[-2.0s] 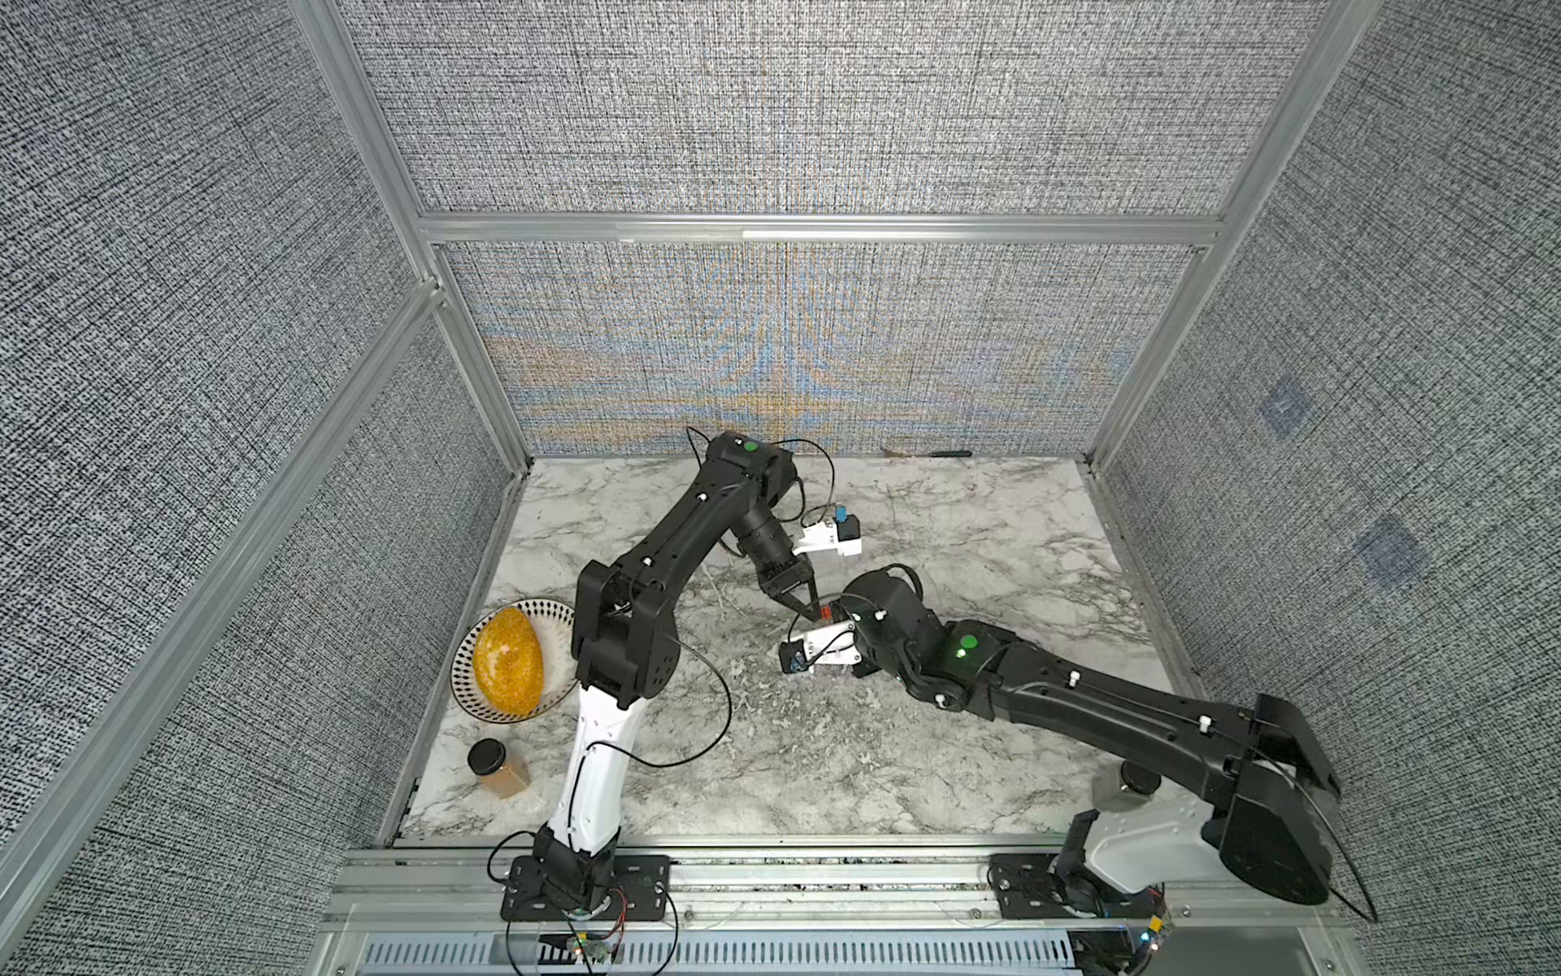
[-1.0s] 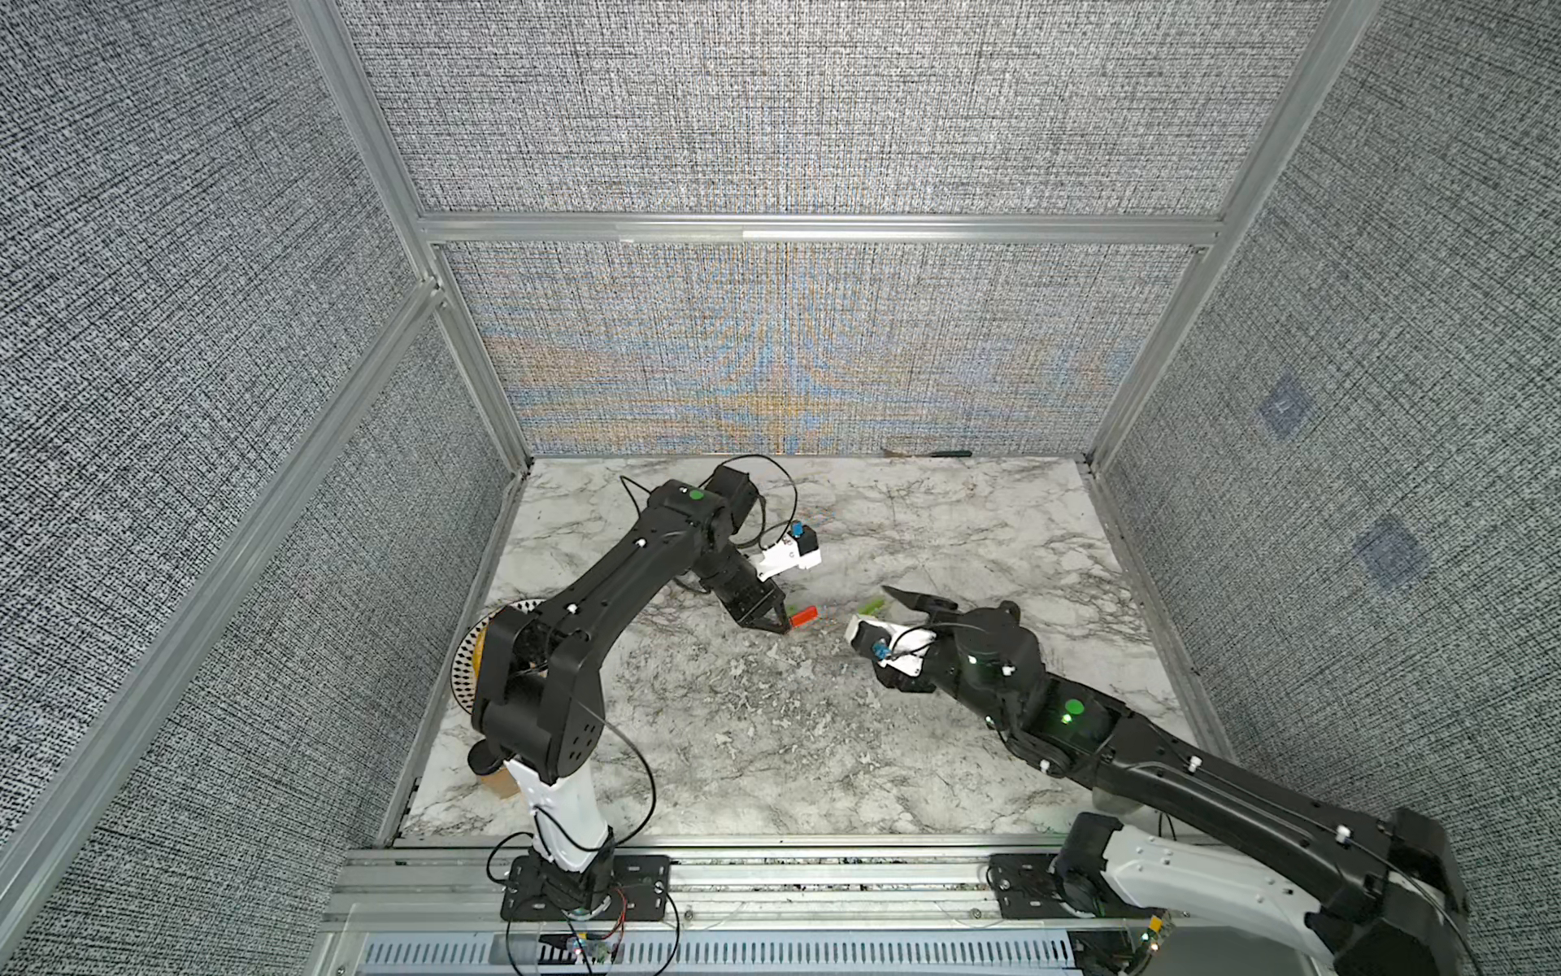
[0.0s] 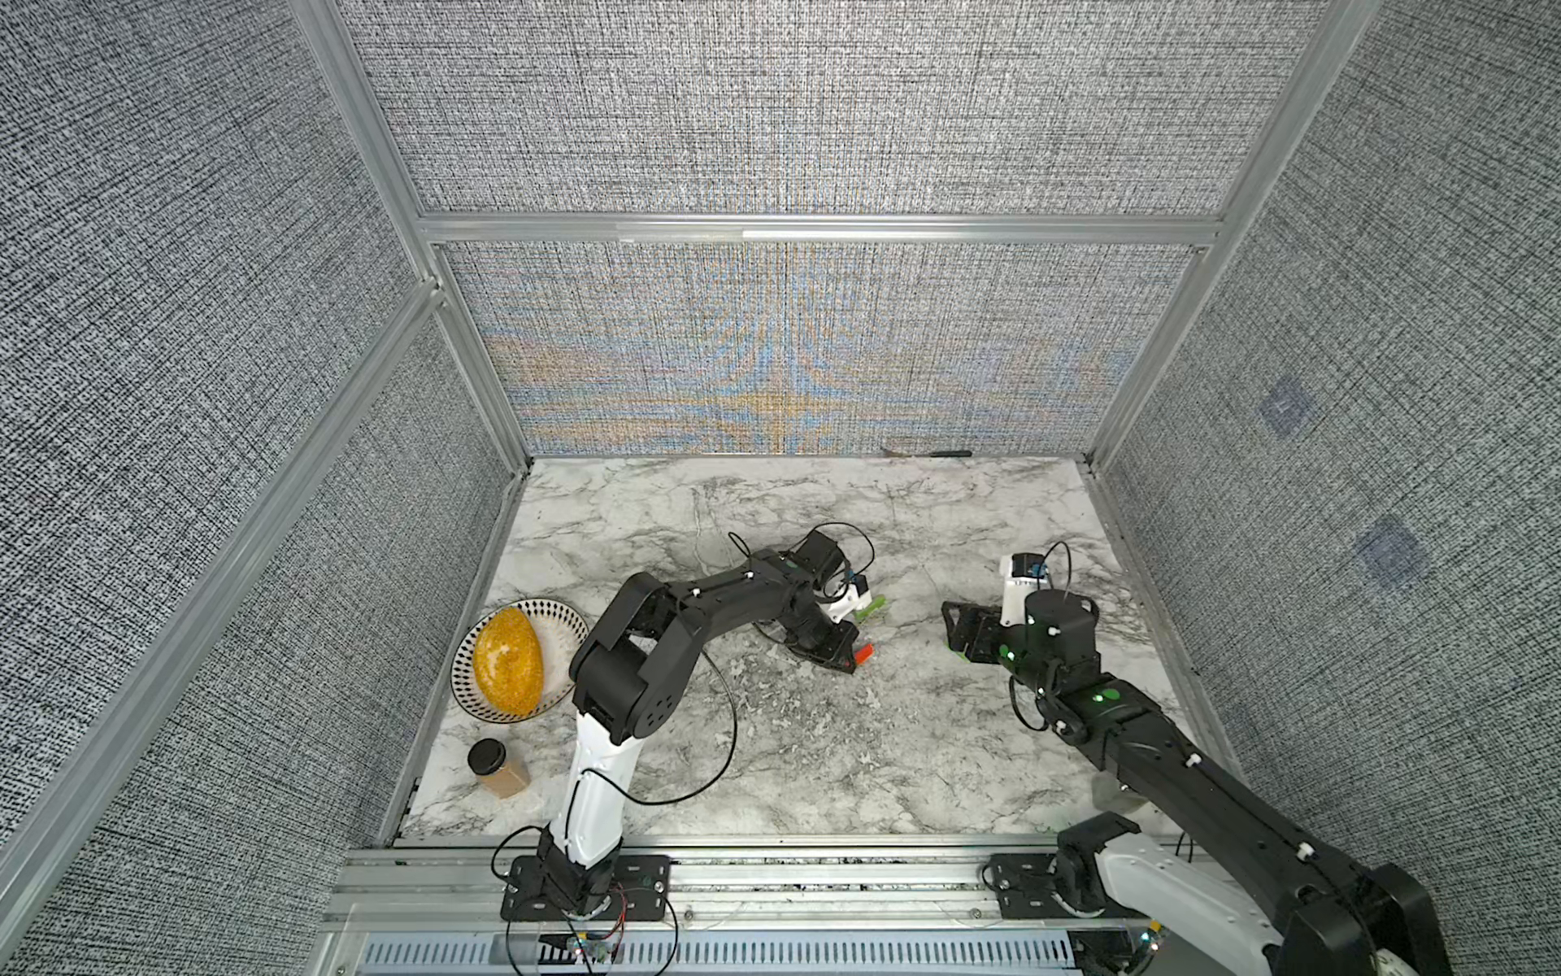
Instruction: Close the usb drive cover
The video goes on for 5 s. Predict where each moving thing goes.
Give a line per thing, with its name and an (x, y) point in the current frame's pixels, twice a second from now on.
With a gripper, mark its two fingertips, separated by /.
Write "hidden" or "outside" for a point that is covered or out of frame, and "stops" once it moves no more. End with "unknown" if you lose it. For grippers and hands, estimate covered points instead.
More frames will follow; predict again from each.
robot's left gripper: (849, 669)/(852, 670) (846, 672)/(858, 675) (831, 647)/(847, 655) (758, 564)/(785, 585) (732, 540)/(761, 569) (764, 569)/(778, 603) (766, 583)/(774, 616) (774, 588)/(780, 614) (781, 595)/(786, 614) stops

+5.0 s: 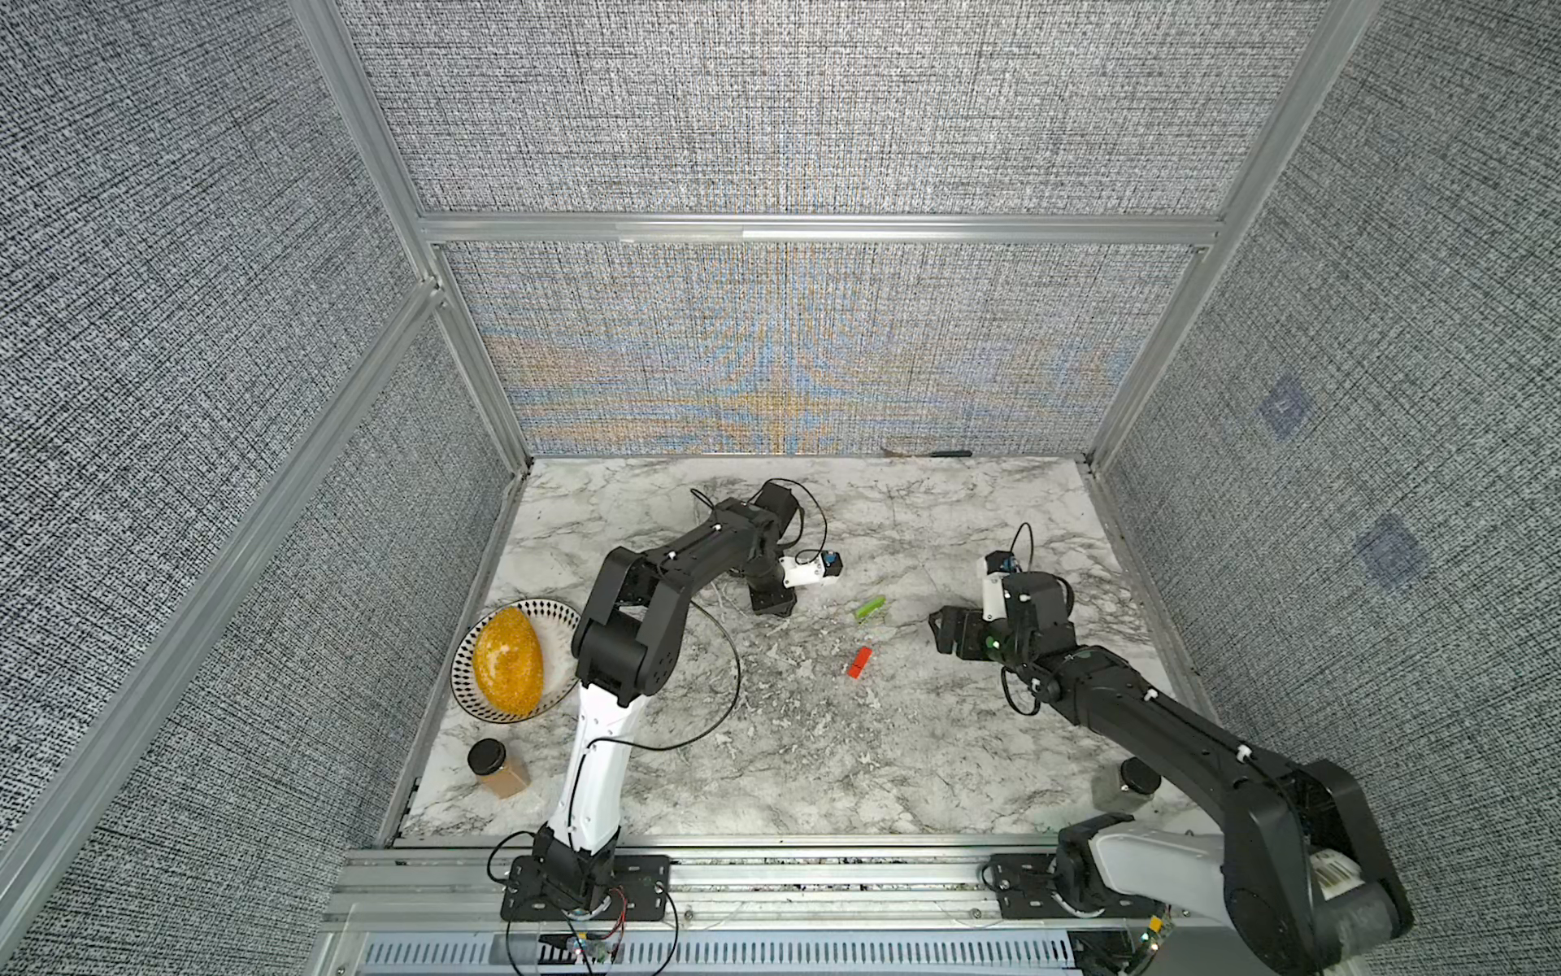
green usb drive: hidden hidden hidden hidden (959, 647) (959, 647) hidden hidden hidden hidden (852, 610)
robot's right gripper: (932, 618)/(983, 621) (932, 618)/(983, 621) (932, 618)/(983, 622) (932, 619)/(983, 622) (941, 622)/(992, 625) (946, 644)/(977, 641) (944, 653)/(965, 649) (947, 654)/(958, 652) (940, 625)/(951, 620) (906, 621)/(910, 609) (859, 613)/(859, 600)

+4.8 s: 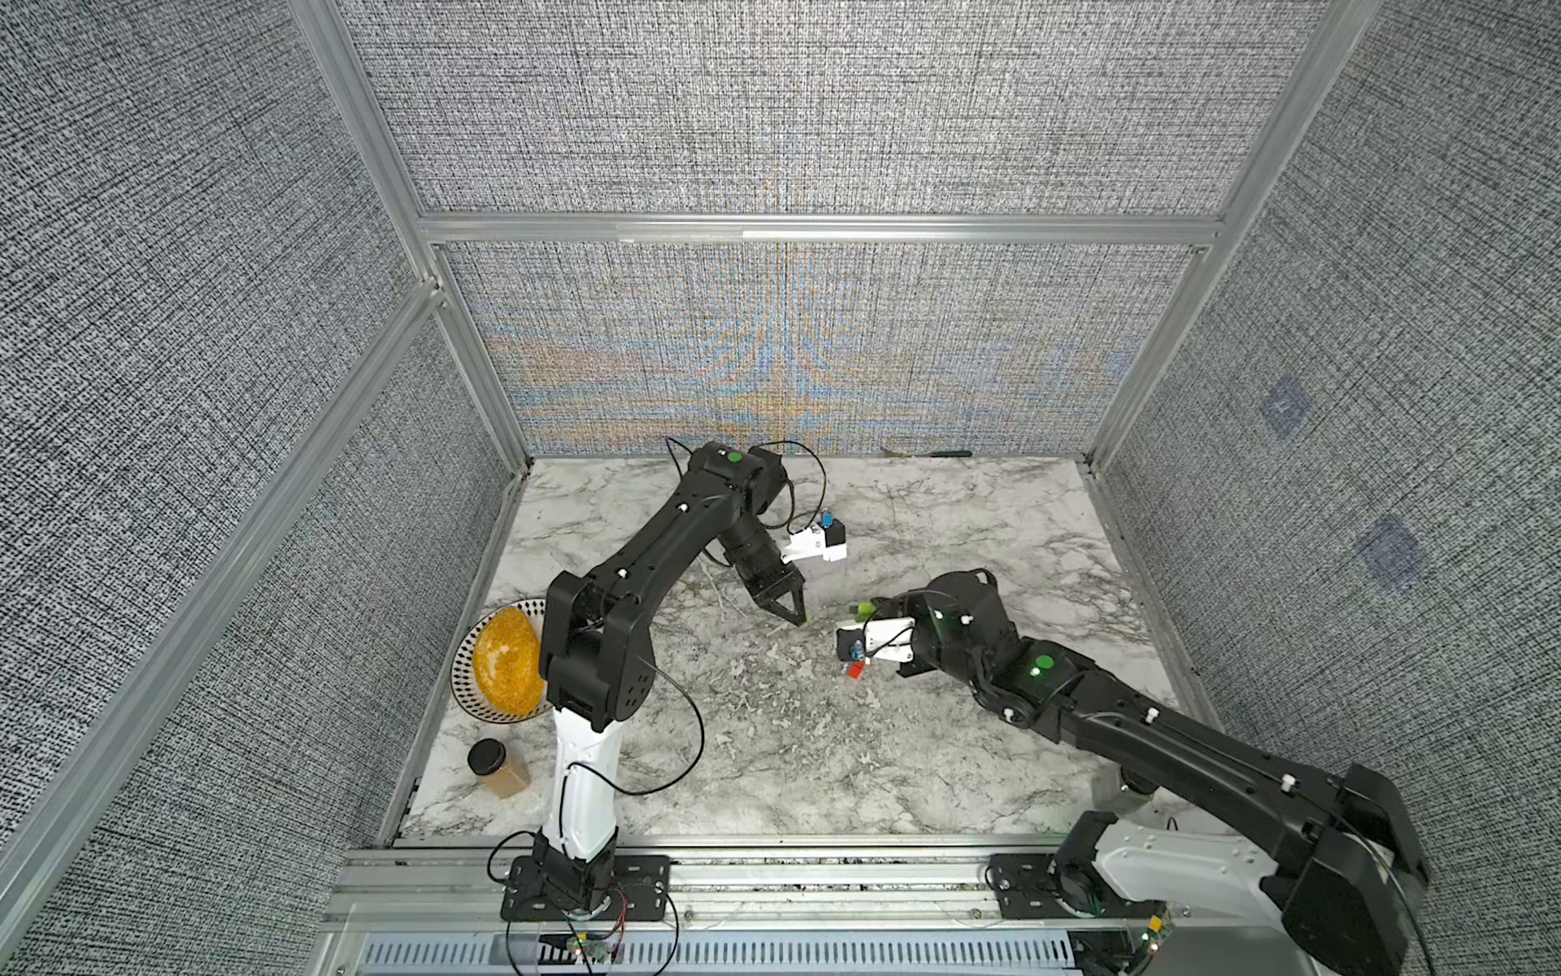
green usb drive: (863, 610) (829, 610) (824, 612) (823, 616) (822, 617) (820, 620) (817, 620) (819, 616) (823, 611) stops
robot's right gripper: (875, 613)/(876, 600) (844, 609)/(844, 596) (841, 613)/(841, 600) (839, 616)/(837, 603) (838, 618)/(837, 605) (834, 619)/(832, 606) (832, 618)/(830, 605) (835, 614)/(832, 602) stops

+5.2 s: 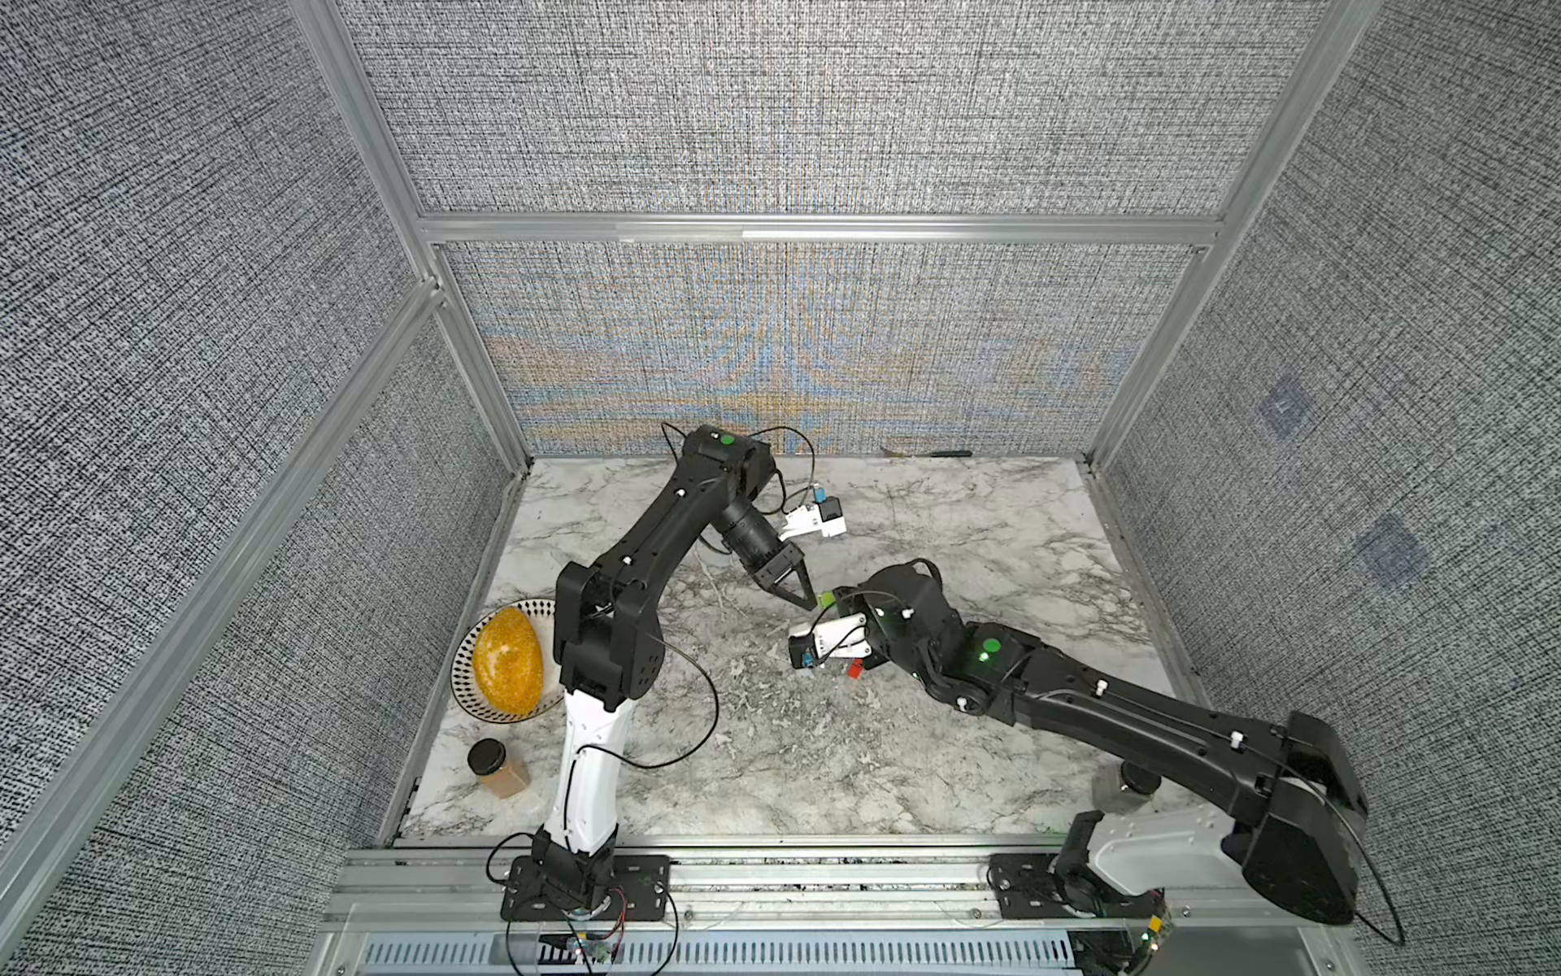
robot's left gripper: (811, 605)/(813, 606) (809, 603)/(811, 605) (810, 602)/(811, 603) (807, 616)/(809, 617) (805, 613)/(807, 615) (803, 611)/(805, 613) (804, 611)/(805, 612) (804, 610)/(806, 612) (805, 606)/(806, 607) (804, 604)/(805, 606) (783, 618)/(785, 619)

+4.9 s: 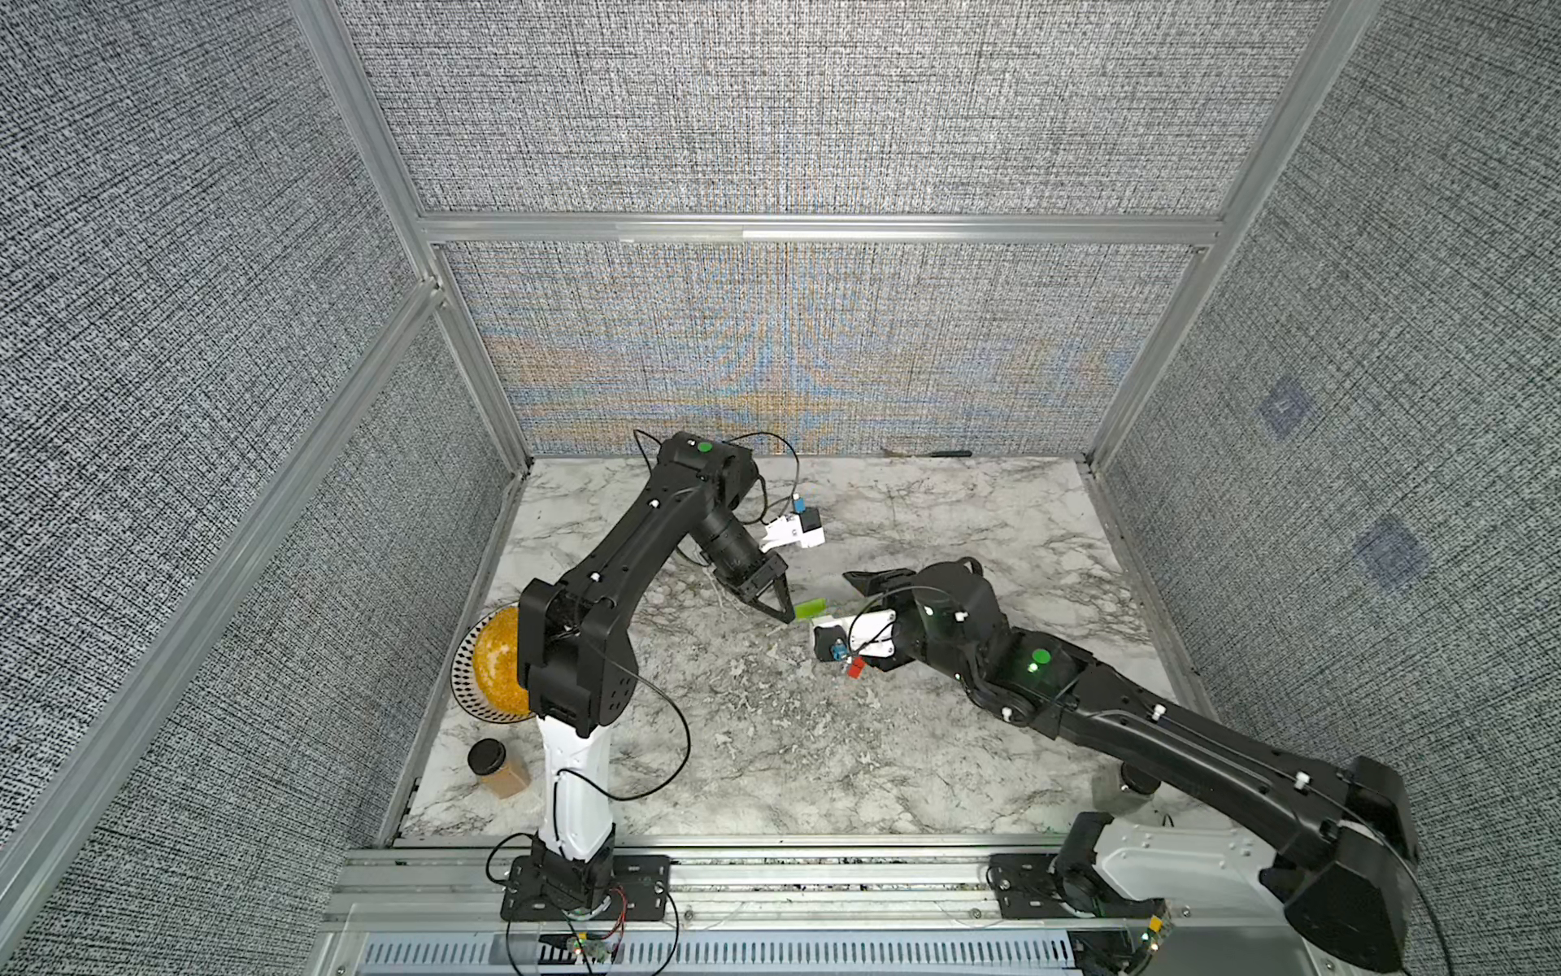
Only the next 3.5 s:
green usb drive: (812, 608) (808, 610) (818, 630) (814, 643) stops
small green usb cap: (798, 615) (798, 619) (811, 638) (816, 652) stops
robot's left gripper: (787, 618)/(789, 619) (785, 622)/(788, 623) (809, 649)/(813, 649) (791, 657)/(812, 659) (694, 573)/(753, 590) (579, 576)/(640, 579) (580, 598)/(640, 597) (574, 587)/(635, 583)
robot's right gripper: (847, 617)/(848, 573) (898, 592)/(945, 552) (912, 596)/(961, 588) (909, 602)/(958, 597) (1003, 558)/(1066, 570) (1024, 602)/(1088, 612) (1006, 598)/(1069, 597) (997, 584)/(1060, 585)

